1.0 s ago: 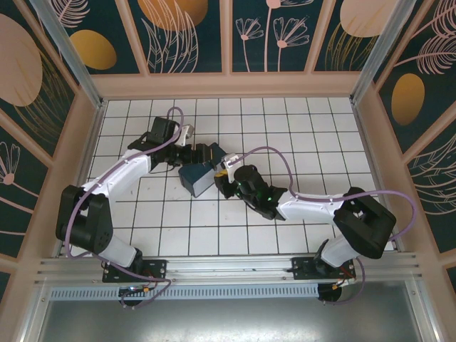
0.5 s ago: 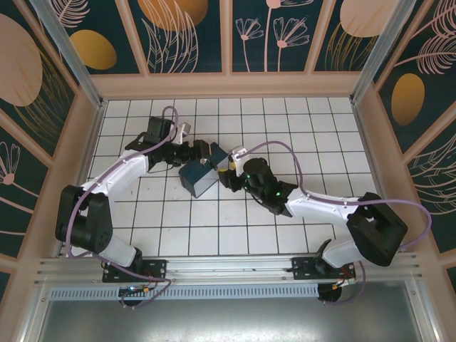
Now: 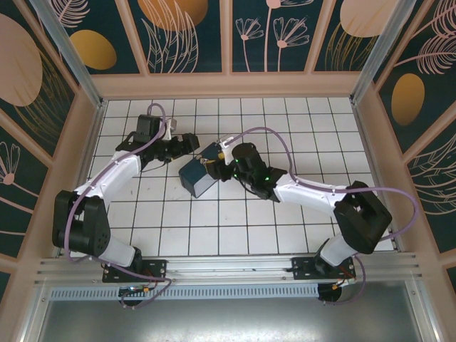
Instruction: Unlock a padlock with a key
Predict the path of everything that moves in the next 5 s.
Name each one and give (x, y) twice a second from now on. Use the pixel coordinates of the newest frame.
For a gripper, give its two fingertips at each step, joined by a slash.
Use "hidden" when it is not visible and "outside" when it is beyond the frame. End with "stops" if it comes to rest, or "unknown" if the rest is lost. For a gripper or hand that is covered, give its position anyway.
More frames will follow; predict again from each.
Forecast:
dark blue box with patterned lid: (203, 170) (203, 170) (206, 167) (208, 165) (209, 165) (215, 162) (221, 158) (226, 153) (230, 152) stops
small dark padlock: (209, 164) (209, 163) (209, 161) (211, 159) (212, 158) (218, 154) hidden hidden (234, 143) hidden (284, 171)
robot's left gripper: (183, 150)/(199, 142) (177, 162)/(193, 154) (185, 175)/(199, 167) (189, 167)/(202, 160) (191, 149)/(206, 144) (202, 158)/(212, 155) (204, 159)/(213, 156) (197, 156)/(208, 151) (198, 151)/(209, 146) (195, 142)/(209, 136) (204, 138)/(219, 132)
robot's right gripper: (209, 162)/(219, 155) (214, 165)/(218, 163) (214, 163)/(215, 162) (215, 159)/(217, 160) (217, 160)/(219, 161) (221, 156)/(223, 157) (223, 151)/(225, 152) (226, 142)/(228, 143) (251, 134)/(253, 135) (294, 169)/(297, 172) (287, 147)/(292, 150)

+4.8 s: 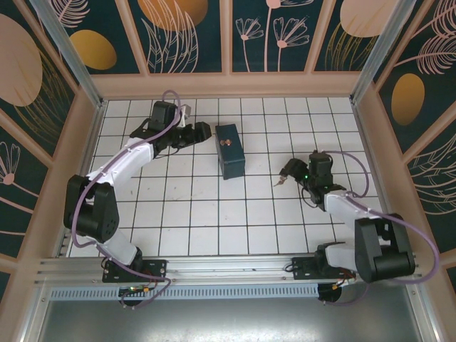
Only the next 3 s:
dark blue box with patterned lid: (230, 152) (230, 152) (225, 152) (210, 151) stops
robot's left gripper: (196, 136)/(211, 130) (214, 141)/(227, 135) (218, 139)/(230, 132) (210, 136)/(222, 128) (206, 139)/(220, 130) (175, 127)/(196, 120) (124, 161)/(148, 155)
robot's right gripper: (291, 164)/(302, 172) (259, 142)/(260, 143) (236, 150)/(236, 150) (217, 153)/(220, 155) (234, 153)/(243, 154) (261, 145)/(284, 146) (305, 162)/(330, 167)

